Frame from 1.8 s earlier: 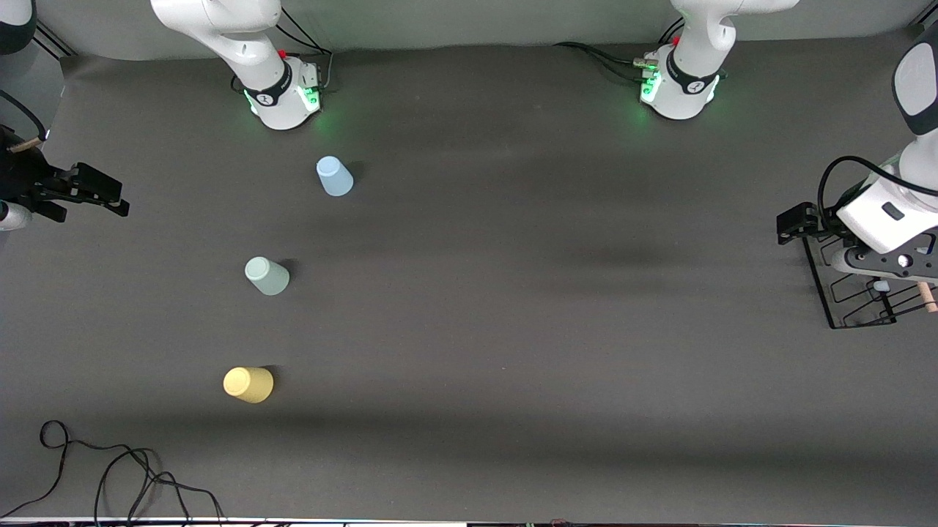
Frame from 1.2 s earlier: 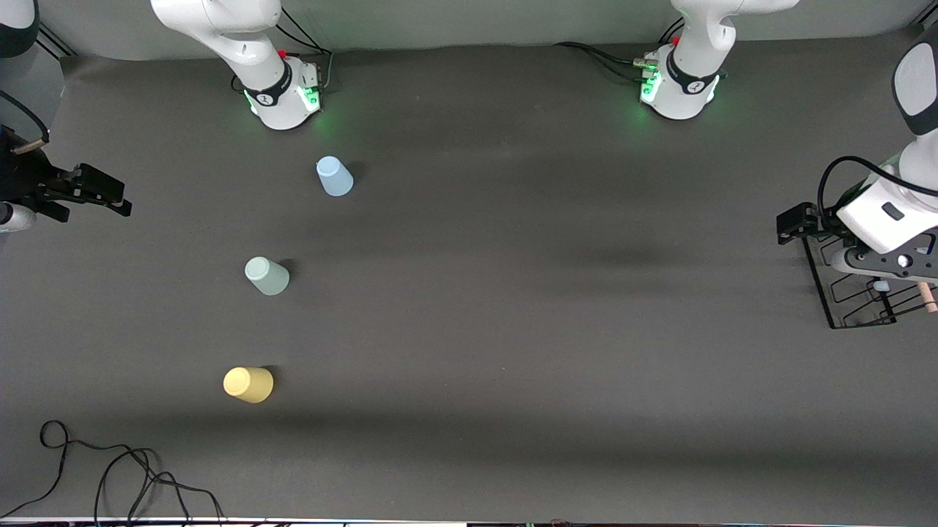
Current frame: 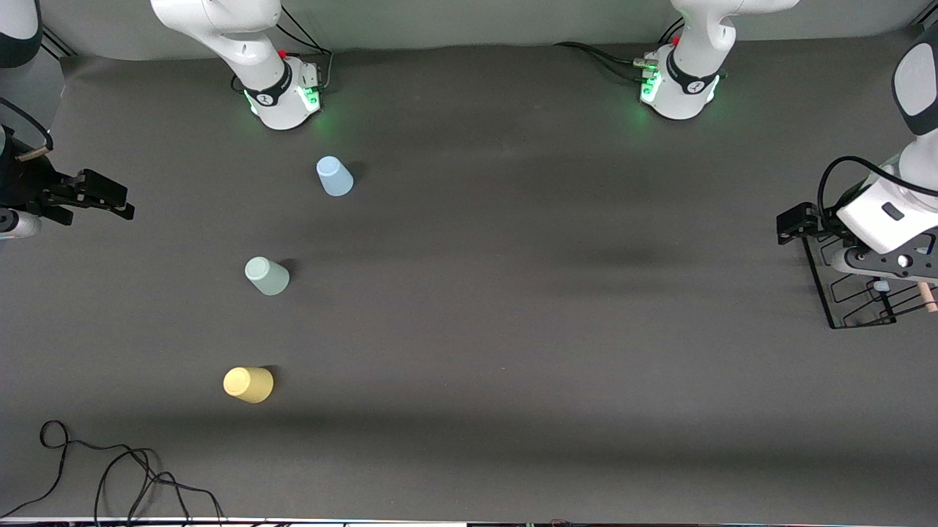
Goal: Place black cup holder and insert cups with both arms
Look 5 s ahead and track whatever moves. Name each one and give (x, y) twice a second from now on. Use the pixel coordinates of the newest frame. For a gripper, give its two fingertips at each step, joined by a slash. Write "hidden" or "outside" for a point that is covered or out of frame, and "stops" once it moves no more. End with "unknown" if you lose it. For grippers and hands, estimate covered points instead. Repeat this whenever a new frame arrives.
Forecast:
black wire cup holder with wooden handle: (871, 268) (871, 268) (871, 268) (871, 268) (871, 268) (871, 268) (867, 263) (808, 270) (710, 279) (583, 272) (487, 266)
robot's left gripper: (783, 239)/(843, 246) (796, 240)/(857, 245) (872, 237)/(934, 240) (910, 244)/outside (893, 246)/outside (887, 250)/(906, 252) (891, 250)/(896, 251) (860, 257)/(866, 257) (718, 271)/(723, 271) (566, 261)/(572, 261) (469, 246)/(473, 246)

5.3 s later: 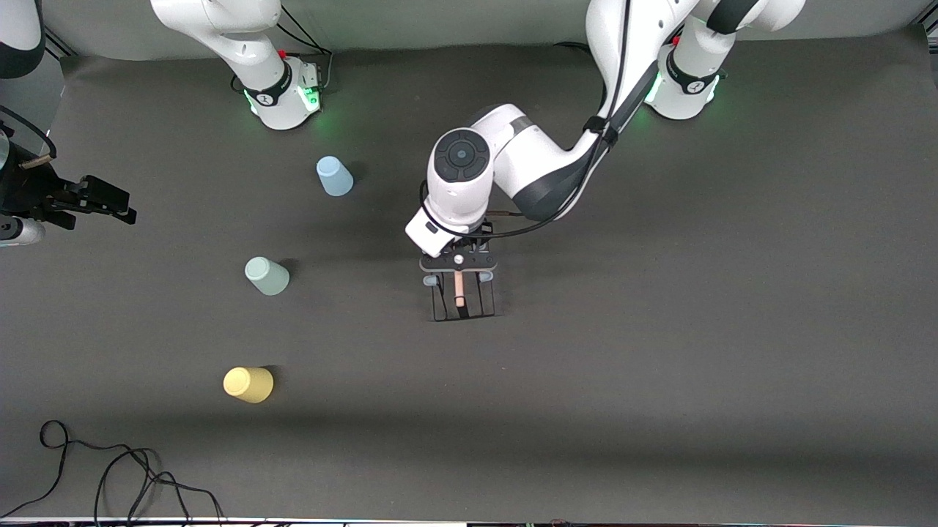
pale green cup: (267, 275) (267, 275) (267, 275) (267, 275) (267, 275) (267, 275) (265, 277) (245, 277) (210, 251) (191, 208) (302, 188)
robot's left gripper: (452, 245)/(456, 245) (432, 251)/(461, 252) (502, 262)/(552, 258) (661, 236)/(720, 236) (772, 225)/(832, 225) (765, 227)/(823, 227) (769, 232)/(828, 232) stops
robot's right gripper: (76, 224)/(132, 219) (79, 222)/(134, 219) (117, 193)/(170, 188) (169, 219)/(214, 214) (215, 251)/(254, 248) (229, 268)/(266, 264) (242, 273)/(272, 270) (236, 279)/(262, 277) (159, 240)/(192, 239) (167, 196)/(196, 208) (285, 171)/(307, 195)

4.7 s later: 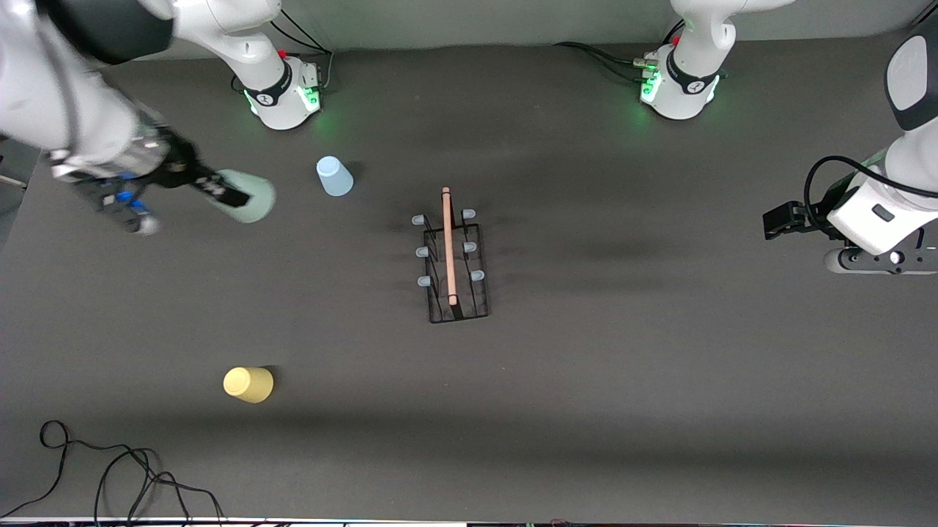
pale green cup: (242, 195) (351, 183) (399, 191) (409, 207) (418, 219) stops
robot's right gripper: (220, 181)/(246, 200) (337, 166)/(355, 191) (389, 174)/(405, 198) (402, 193)/(416, 216) (407, 202)/(421, 225) (407, 196)/(428, 229) (325, 206)/(358, 241) (164, 278)/(212, 292) (165, 343)/(212, 342) (210, 372)/(251, 369) (219, 381)/(259, 378)

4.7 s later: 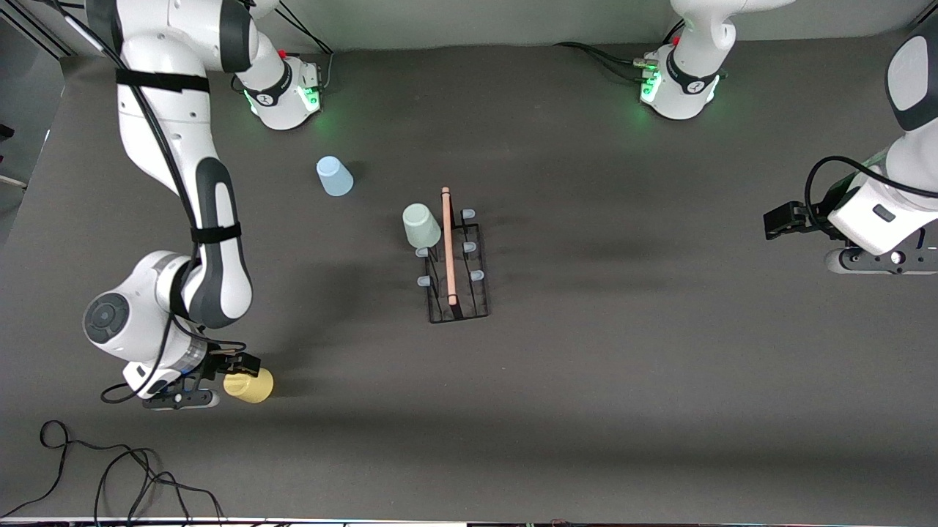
yellow cup: (248, 384) (248, 386) (248, 386) (242, 323) (262, 268) (361, 259) (415, 269) (423, 281) stops
robot's right gripper: (214, 375)/(254, 373) (224, 384)/(258, 382) (226, 390)/(254, 388) (169, 328)/(202, 330) (234, 258)/(263, 276) (364, 236)/(381, 263) (403, 256)/(417, 282) (413, 267)/(426, 292) (416, 268)/(432, 301) (394, 231)/(417, 271) (319, 187)/(356, 221)

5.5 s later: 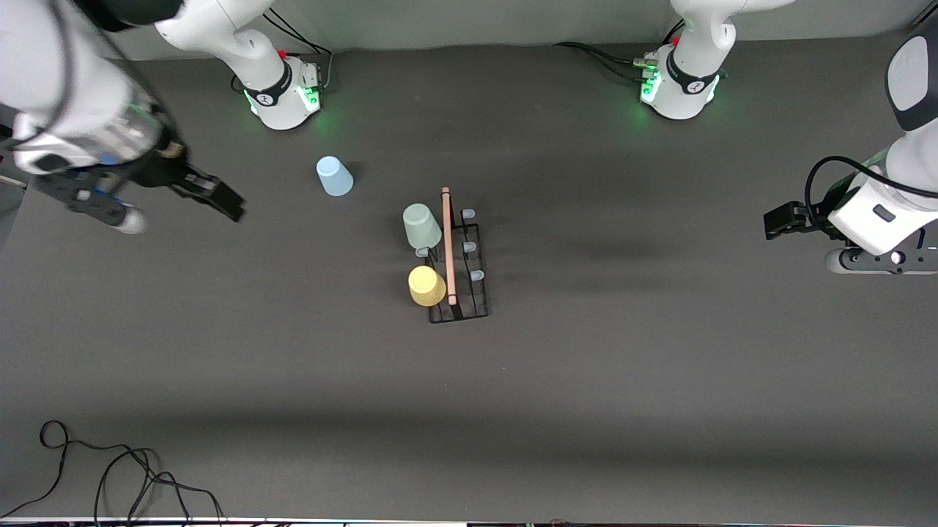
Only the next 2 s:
robot's right gripper: (189, 194)/(237, 216) (67, 204)/(124, 207) (54, 213)/(113, 208) (58, 217)/(118, 211) (72, 218)/(129, 212)

